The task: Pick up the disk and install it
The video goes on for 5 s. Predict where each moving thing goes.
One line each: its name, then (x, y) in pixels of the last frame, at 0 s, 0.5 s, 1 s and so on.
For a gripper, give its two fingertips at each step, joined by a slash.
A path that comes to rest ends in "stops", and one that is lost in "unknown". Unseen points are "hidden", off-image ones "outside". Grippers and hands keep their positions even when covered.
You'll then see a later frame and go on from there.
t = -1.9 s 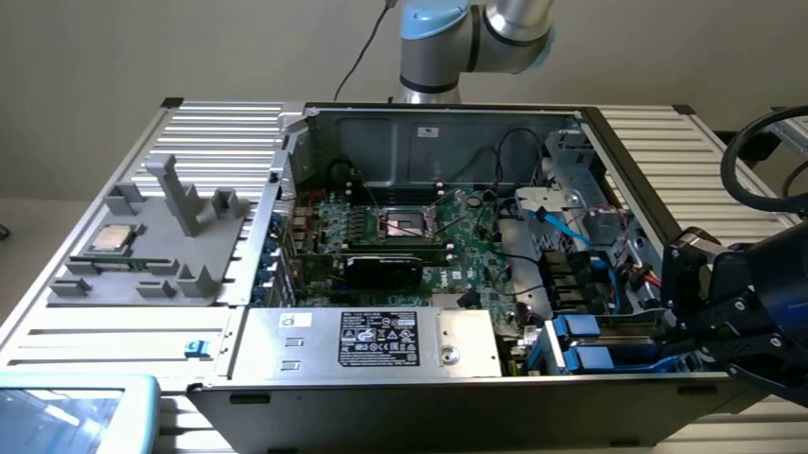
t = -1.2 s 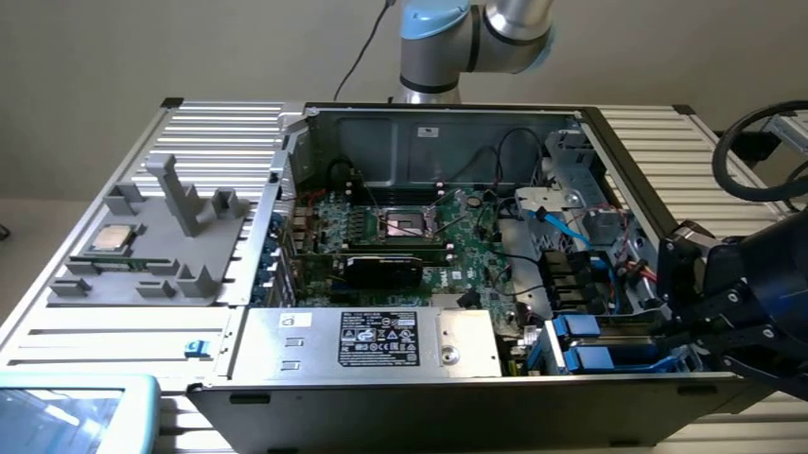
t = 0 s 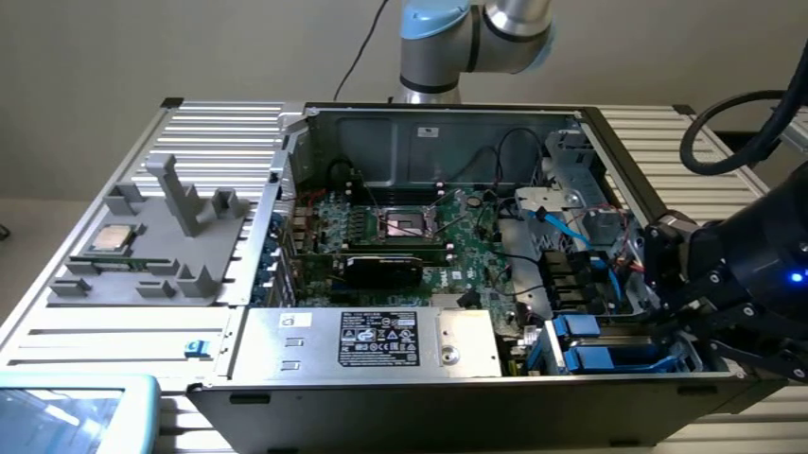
gripper: (659, 329)/(653, 323) (659, 333)/(653, 327) (660, 336)/(653, 330) (660, 336)/(654, 330) (661, 335)/(655, 329) (664, 335)/(658, 329) (666, 339)/(660, 333) (669, 344)/(662, 338) stops

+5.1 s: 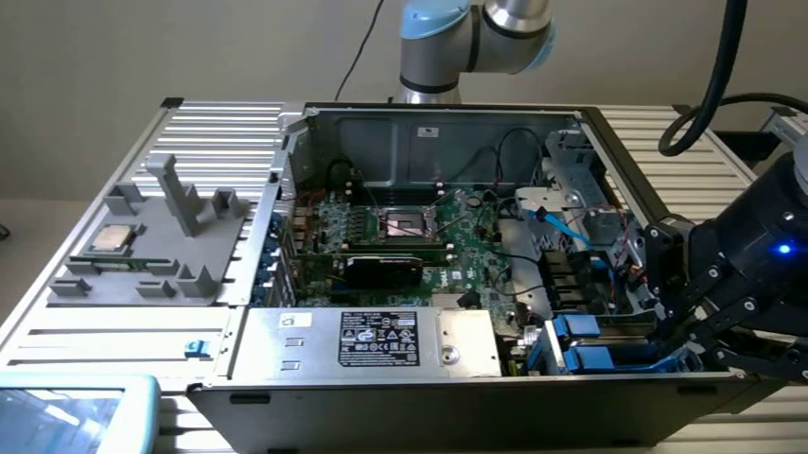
gripper: (667, 346)/(661, 339) (662, 346)/(656, 339) (660, 347)/(654, 340) (659, 348)/(653, 341) (656, 348)/(651, 341) (650, 348)/(645, 341) (648, 348)/(644, 340) (649, 350)/(644, 343) stops

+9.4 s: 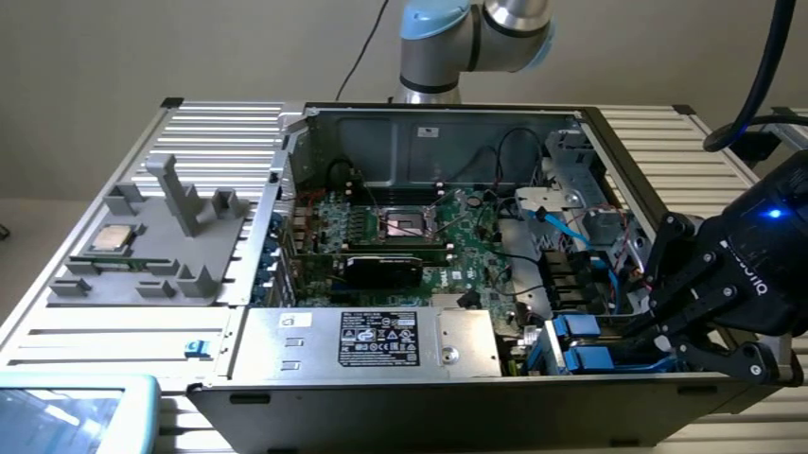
gripper: (640, 347)/(637, 340) (638, 346)/(635, 339) (638, 348)/(635, 340) (638, 348)/(636, 341) (637, 348)/(635, 341) (636, 348)/(634, 341) (630, 341)/(628, 334) (631, 334)/(628, 328) (637, 331)/(635, 324) (638, 329)/(635, 323) (636, 321)/(633, 315)

